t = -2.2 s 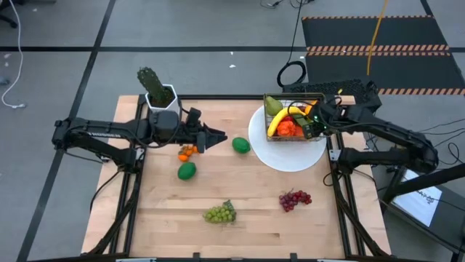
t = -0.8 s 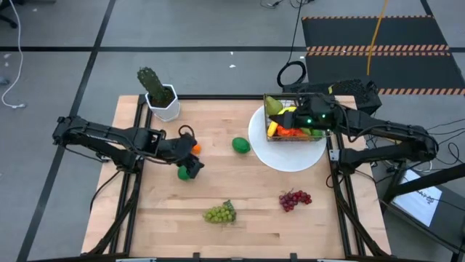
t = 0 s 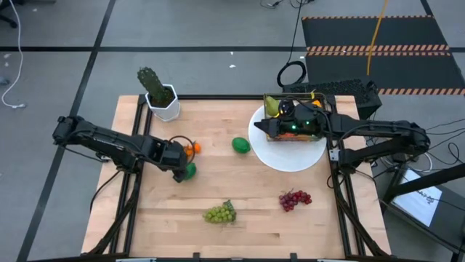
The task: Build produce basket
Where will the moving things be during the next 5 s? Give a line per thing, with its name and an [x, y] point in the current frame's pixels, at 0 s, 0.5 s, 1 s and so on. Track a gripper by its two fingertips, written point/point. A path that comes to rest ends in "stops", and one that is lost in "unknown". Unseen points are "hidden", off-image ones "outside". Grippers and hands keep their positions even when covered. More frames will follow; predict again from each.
green lime: [187, 171] [187, 171] [187, 171] [187, 170] [189, 170] [198, 161] [212, 142] [221, 125] [221, 119] [220, 115] [220, 111]
robot's left gripper: [169, 162]/[182, 174] [177, 166]/[188, 177] [179, 168]/[189, 180] [181, 167]/[190, 180] [183, 166]/[190, 178] [192, 171]/[197, 181] [216, 148]/[221, 156] [223, 125]/[227, 128] [223, 125]/[227, 118] [222, 124]/[227, 119] [219, 109]/[226, 117]
robot's right gripper: [255, 123]/[261, 121] [254, 121]/[260, 119] [254, 121]/[260, 119] [253, 119]/[258, 117] [253, 119]/[258, 117] [253, 119]/[258, 116] [254, 117]/[260, 109] [254, 119]/[259, 107] [256, 119]/[261, 105] [256, 119]/[260, 105] [256, 112]/[260, 101]

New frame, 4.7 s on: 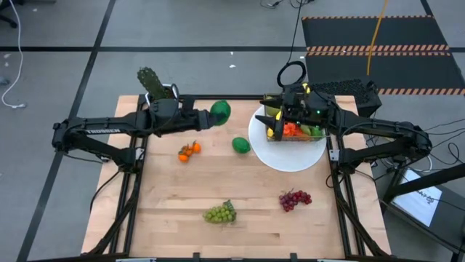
green lime: [220, 113] [221, 110] [220, 115] [220, 123] [223, 134] [228, 140] [230, 141] [230, 138] [236, 128] [253, 106] [271, 99]
robot's left gripper: [221, 116]/[226, 116] [220, 106]/[226, 119] [221, 103]/[226, 121] [218, 113]/[221, 130] [222, 129]/[225, 144] [227, 135]/[229, 150] [230, 137]/[233, 151] [229, 132]/[233, 150] [214, 125]/[220, 143] [208, 126]/[215, 143] [205, 128]/[214, 143]
robot's right gripper: [256, 115]/[260, 102] [256, 112]/[260, 102] [257, 105]/[260, 110] [253, 114]/[256, 119] [240, 125]/[246, 131] [231, 134]/[238, 139] [229, 137]/[236, 141] [229, 135]/[235, 138] [235, 125]/[239, 130] [252, 100]/[255, 105] [273, 90]/[278, 96]

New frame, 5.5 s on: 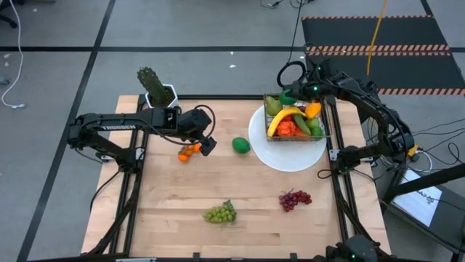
green lime: [241, 145] [241, 145] [241, 145] [241, 145] [241, 145] [241, 145] [241, 145] [241, 145] [241, 144] [240, 143] [238, 134]
robot's left gripper: [205, 129]/[216, 143] [207, 128]/[219, 140] [206, 128]/[219, 139] [195, 135]/[208, 146] [191, 148]/[203, 161] [191, 163]/[203, 176] [191, 163]/[203, 176] [192, 157]/[204, 170] [193, 153]/[204, 167] stops
robot's right gripper: [285, 94]/[292, 97] [286, 94]/[295, 97] [290, 88]/[299, 89] [276, 100]/[281, 98] [253, 128]/[259, 122] [239, 149]/[245, 137] [236, 149]/[241, 136] [237, 152]/[242, 137] [238, 150]/[244, 136] [239, 150]/[244, 138] [234, 139]/[242, 131]

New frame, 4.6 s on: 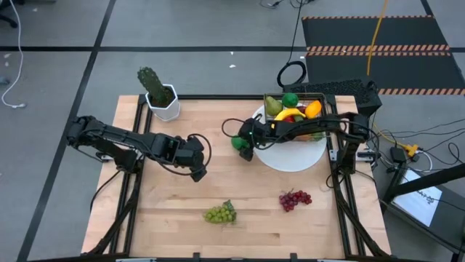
green lime: [240, 143] [238, 132] [252, 118] [266, 105] [274, 101] [277, 102] [280, 102] [282, 98] [283, 98] [284, 101] [284, 106]
robot's left gripper: [193, 152]/[204, 167] [192, 151]/[203, 166] [192, 147]/[202, 163] [196, 149]/[206, 163] [220, 130]/[227, 143] [222, 122]/[227, 137] [222, 121]/[228, 134] [222, 117]/[228, 131] stops
robot's right gripper: [238, 149]/[243, 138] [234, 137]/[242, 130] [231, 128]/[236, 124] [259, 116]/[257, 105] [282, 107]/[279, 94] [282, 115]/[280, 98] [284, 110]/[278, 101] [287, 99]/[277, 102] [288, 98]/[278, 101] [291, 107]/[281, 100] [286, 117]/[283, 98]

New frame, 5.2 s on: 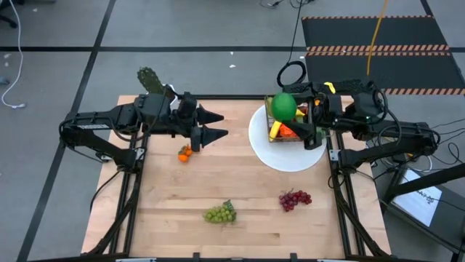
green lime: [283, 107] [280, 104] [282, 113] [283, 120] [279, 113] [278, 118] [278, 124] [278, 130] stops
robot's left gripper: [224, 118]/[229, 132] [224, 115]/[229, 129] [218, 128]/[225, 141] [213, 126]/[221, 140] [213, 115]/[221, 130] [201, 120]/[210, 135] [194, 125]/[205, 137] [185, 140]/[197, 151] [184, 143]/[196, 151] [185, 144]/[192, 149] [190, 149]/[191, 149]
robot's right gripper: [284, 119]/[283, 98] [283, 111]/[281, 96] [272, 131]/[275, 122] [283, 122]/[293, 118] [273, 113]/[282, 115] [270, 114]/[281, 117] [276, 105]/[285, 108] stops

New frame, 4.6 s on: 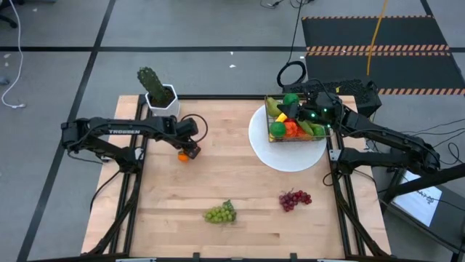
small orange cluster with leaves: [189, 151] [190, 154] [209, 137] [223, 126] [233, 122] [242, 117] [245, 119] [245, 120] [245, 123] [255, 125] [260, 117]
robot's left gripper: [187, 144]/[193, 149] [191, 150]/[191, 150] [207, 132]/[208, 132] [223, 122]/[223, 122] [227, 117]/[227, 117] [238, 112]/[238, 112] [243, 113]/[243, 113] [244, 115]/[244, 115] [236, 109]/[240, 113] [210, 111]/[215, 115] [196, 114]/[196, 115]
robot's right gripper: [277, 105]/[286, 107] [277, 105]/[286, 107] [269, 106]/[274, 103] [250, 128]/[251, 118] [241, 127]/[243, 111] [239, 127]/[244, 111] [241, 123]/[244, 113] [242, 119]/[243, 116] [244, 120]/[244, 119] [256, 122]/[256, 122] [263, 110]/[263, 110]

